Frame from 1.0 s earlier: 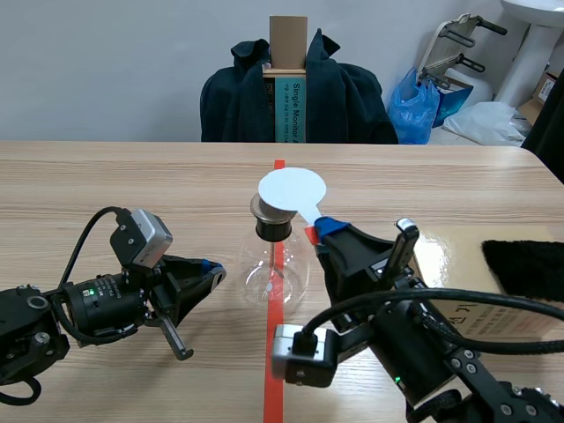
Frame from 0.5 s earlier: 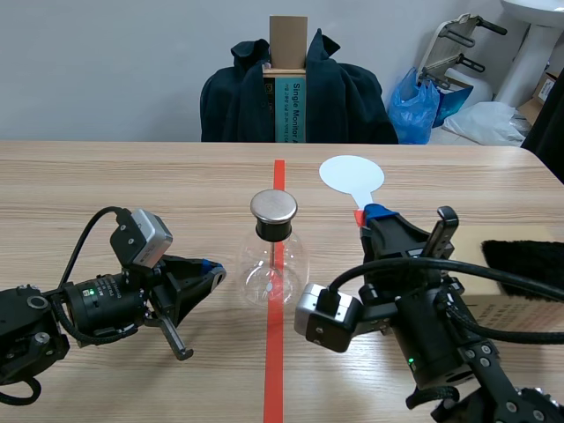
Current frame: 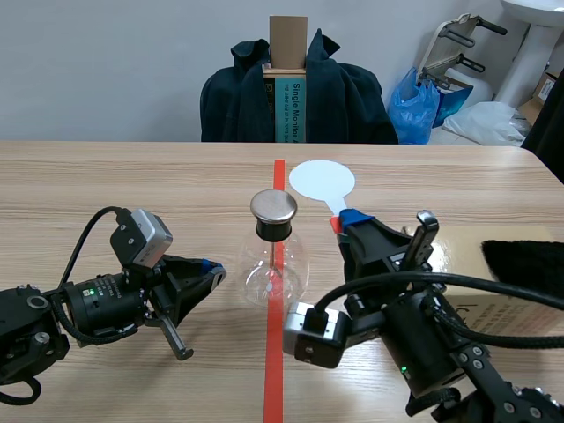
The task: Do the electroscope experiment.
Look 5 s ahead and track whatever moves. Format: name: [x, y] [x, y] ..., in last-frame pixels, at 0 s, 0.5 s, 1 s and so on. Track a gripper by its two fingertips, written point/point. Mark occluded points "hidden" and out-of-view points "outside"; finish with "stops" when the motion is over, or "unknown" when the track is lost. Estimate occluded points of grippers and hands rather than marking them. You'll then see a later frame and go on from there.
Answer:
white round paddle with red-tipped handle: [324, 189] [301, 196] [318, 191] [345, 184] [343, 185] [310, 193] [299, 197] [344, 186] [376, 170] [434, 116] [394, 278]
robot's left gripper: [218, 269]/[218, 269] [218, 269]/[218, 269] [218, 269]/[218, 269] [218, 269]/[218, 269] [218, 269]/[218, 269] [218, 269]/[218, 269] [218, 269]/[218, 269] [203, 256]/[212, 266] [129, 246]/[164, 306] [129, 270]/[175, 374] [131, 275]/[178, 391]
robot's right gripper: [344, 222]/[344, 221] [318, 232]/[318, 231] [329, 227]/[329, 226] [374, 215]/[375, 214] [353, 219]/[353, 218] [319, 231]/[319, 230] [316, 233]/[316, 232] [358, 218]/[358, 217] [382, 213]/[382, 212] [465, 103]/[467, 101] [460, 283]/[474, 260]

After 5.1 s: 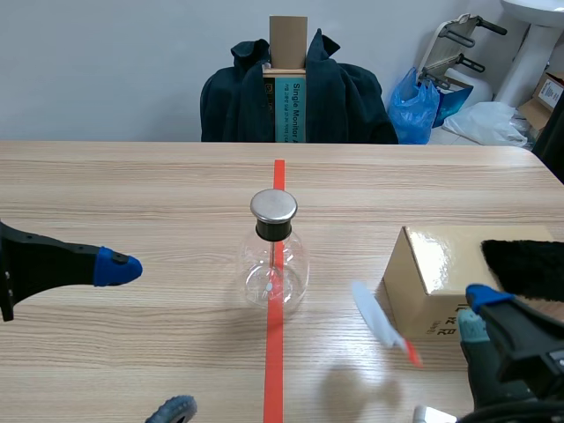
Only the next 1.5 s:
white round paddle with red-tipped handle: [381, 322] [368, 351] [355, 381] [343, 411]
robot's left gripper: [131, 273]/[180, 388] [129, 266]/[181, 374] [129, 264]/[183, 370] [130, 266]/[182, 377]
robot's right gripper: [463, 318]/[472, 297] [464, 356]/[467, 337] [495, 207]/[530, 167] [509, 94]/outside

